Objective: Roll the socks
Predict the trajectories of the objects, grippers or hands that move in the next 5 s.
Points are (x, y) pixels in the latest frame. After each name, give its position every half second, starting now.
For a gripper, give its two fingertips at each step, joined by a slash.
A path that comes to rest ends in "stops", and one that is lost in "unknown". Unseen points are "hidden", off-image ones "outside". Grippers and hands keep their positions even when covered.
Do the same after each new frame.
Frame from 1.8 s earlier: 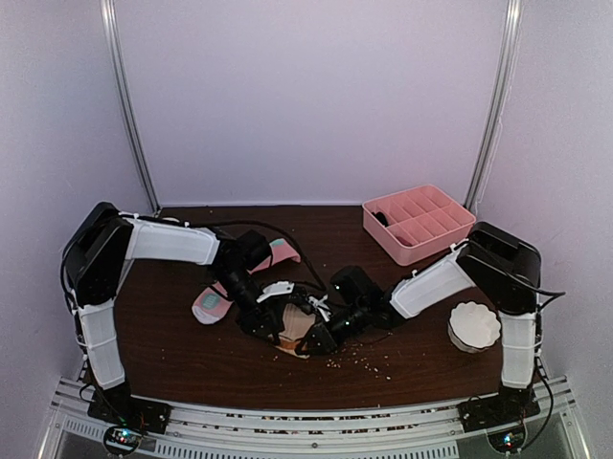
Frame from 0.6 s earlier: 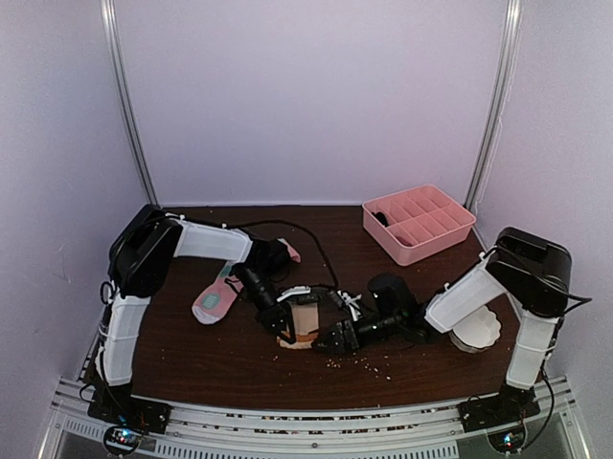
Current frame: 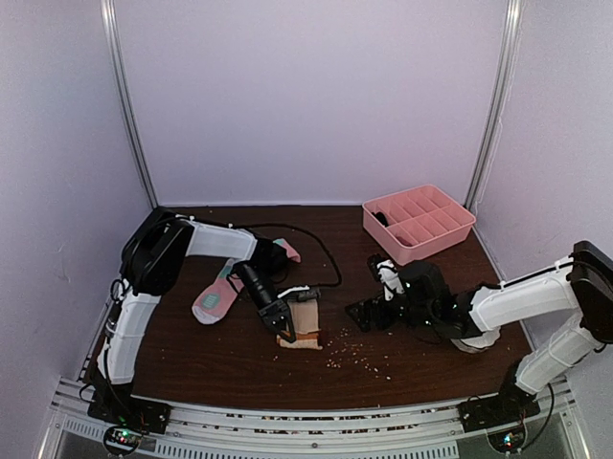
beige sock with red and olive patches: (302, 323) (300, 323) (297, 321) (294, 321) (291, 323) (289, 326) (287, 330) (286, 331) (288, 330) (297, 326) (298, 325)
robot's left gripper: (292, 341)/(292, 341) (289, 341)/(289, 341) (287, 342)/(287, 341) (286, 342)/(286, 342) (280, 335)/(282, 337) (260, 289)/(264, 313) (234, 271)/(242, 297) (275, 335)/(272, 348) (276, 341)/(276, 342) (289, 337)/(288, 338) (291, 337)/(291, 337)
robot's right gripper: (346, 309)/(376, 295) (320, 349)/(328, 315) (304, 358)/(301, 339) (297, 346)/(296, 335) (292, 342)/(292, 337) (289, 345)/(290, 342) (289, 352)/(290, 351) (284, 351)/(285, 351) (283, 348)/(286, 349) (297, 344)/(303, 345) (312, 333)/(331, 329)

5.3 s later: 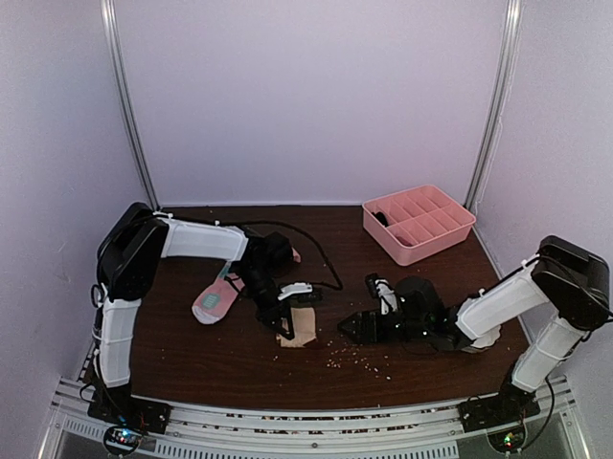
beige sock with red and olive patches: (299, 324) (299, 324) (298, 324) (294, 323) (290, 322) (287, 324) (288, 326) (296, 331) (308, 336) stops
robot's left gripper: (291, 337)/(291, 337) (291, 336)/(291, 337) (291, 337)/(291, 337) (290, 337)/(290, 338) (274, 319)/(274, 330) (275, 326)/(272, 338) (279, 331)/(274, 347) (285, 334)/(283, 342) (302, 342)/(300, 347) stops
robot's right gripper: (339, 326)/(365, 322) (336, 355)/(356, 325) (305, 351)/(305, 333) (302, 343)/(301, 336) (296, 340)/(296, 337) (294, 341)/(295, 339) (290, 342)/(291, 341) (296, 343)/(297, 343) (312, 349)/(315, 349) (348, 329)/(372, 319) (353, 332)/(375, 309)

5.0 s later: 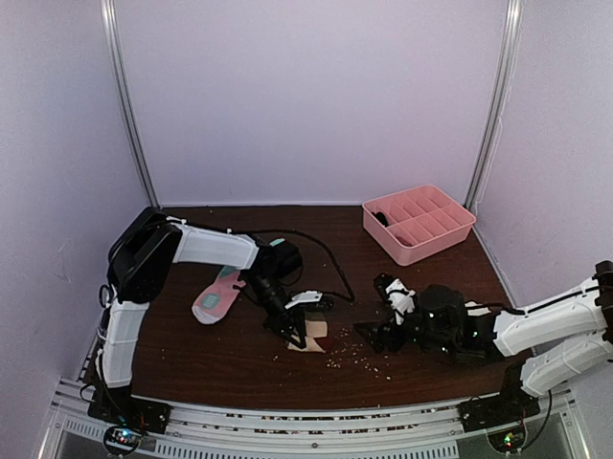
beige sock with red and olive patches: (310, 334) (310, 334) (309, 334) (307, 336) (305, 340) (298, 333) (298, 332) (301, 334) (308, 338) (321, 337) (325, 337)
robot's left gripper: (304, 345)/(303, 347) (303, 346)/(303, 348) (302, 347)/(302, 349) (300, 333)/(292, 351) (260, 277)/(268, 292) (237, 246)/(248, 262) (275, 317)/(272, 335) (291, 323)/(286, 344) (300, 333)/(298, 341) (315, 339)/(315, 341) (320, 339)/(319, 340)
robot's right gripper: (355, 325)/(379, 304) (316, 362)/(322, 332) (312, 352)/(314, 339) (312, 351)/(313, 346) (311, 356)/(312, 351) (307, 350)/(309, 347) (303, 347)/(305, 345) (304, 347)/(306, 346) (310, 351)/(312, 350) (324, 352)/(330, 349) (349, 344)/(373, 330)

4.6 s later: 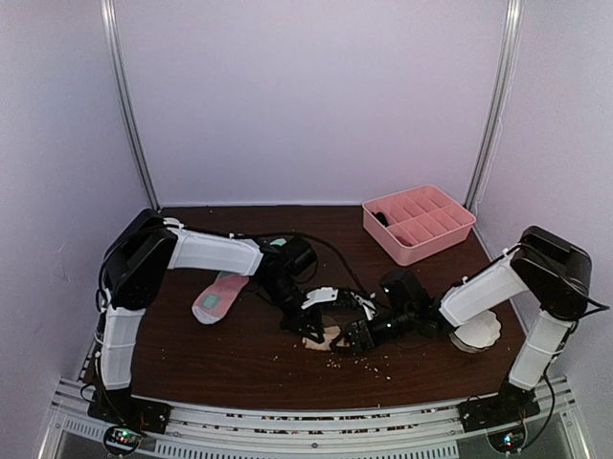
beige sock with red and olive patches: (325, 337) (325, 337) (322, 337) (319, 337) (314, 336) (308, 335) (308, 337) (309, 336) (310, 336) (314, 337) (311, 329)
robot's left gripper: (320, 339)/(320, 342) (319, 338)/(319, 340) (316, 341)/(315, 342) (316, 341)/(316, 342) (316, 342)/(316, 343) (286, 323)/(287, 339) (288, 319)/(286, 338) (301, 317)/(297, 339) (308, 327)/(302, 347) (309, 328)/(305, 342) (308, 334)/(306, 337)
robot's right gripper: (332, 348)/(341, 344) (363, 339)/(391, 322) (352, 343)/(375, 308) (329, 364)/(330, 340) (327, 347)/(327, 336) (313, 345)/(313, 340) (315, 345)/(316, 342) (316, 343)/(318, 342) (317, 343)/(318, 342) (319, 344)/(321, 344) (321, 336)/(330, 334)

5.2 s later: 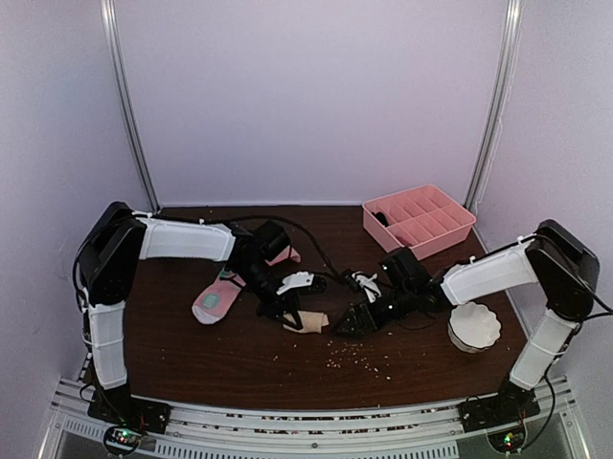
beige sock with red and olive patches: (307, 322) (311, 277) (308, 276) (304, 275) (304, 271) (295, 263) (286, 256) hidden hidden (289, 226) (292, 230)
robot's left gripper: (302, 324)/(301, 327) (306, 285)/(304, 287) (301, 282)/(299, 283) (301, 282)/(299, 283) (296, 261)/(286, 282) (291, 229)/(282, 268) (291, 228)/(285, 263) (287, 225)/(282, 254) (280, 231)/(279, 237) (289, 231)/(289, 236) (293, 245)/(291, 246)
robot's right gripper: (333, 331)/(352, 321) (367, 251)/(397, 243) (324, 278)/(340, 259) (304, 277)/(312, 270) (306, 270)/(307, 270) (301, 250)/(303, 251) (291, 246)/(293, 248) (287, 245)/(288, 248) (287, 239)/(287, 243) (302, 213)/(313, 238) (300, 231)/(321, 219)

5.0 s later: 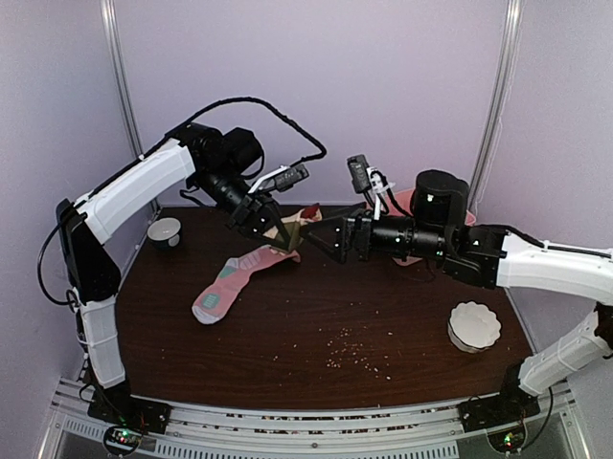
beige sock with red and olive patches: (292, 229) (288, 230) (263, 229) (239, 231) (234, 231) (236, 230) (250, 218) (258, 216) (257, 215) (255, 213) (323, 199)
pink divided organizer tray: (419, 224) (419, 224) (419, 224) (419, 225) (419, 234) (387, 248) (381, 250) stops
robot's left gripper: (293, 245)/(291, 246) (288, 247)/(286, 248) (265, 248)/(264, 250) (233, 242)/(233, 244) (231, 242)/(232, 244) (232, 242)/(232, 244) (249, 237)/(248, 239) (260, 230)/(258, 231) (258, 232)/(256, 232) (256, 232)/(254, 232) (222, 243)/(231, 261)
robot's right gripper: (300, 231)/(321, 219) (295, 234)/(296, 233) (359, 203)/(394, 201) (406, 231)/(438, 227) (399, 242)/(432, 248) (345, 240)/(375, 258) (357, 193)/(382, 212) (289, 202)/(301, 203) (252, 214)/(272, 211) (256, 208)/(257, 208) (336, 187)/(340, 187)

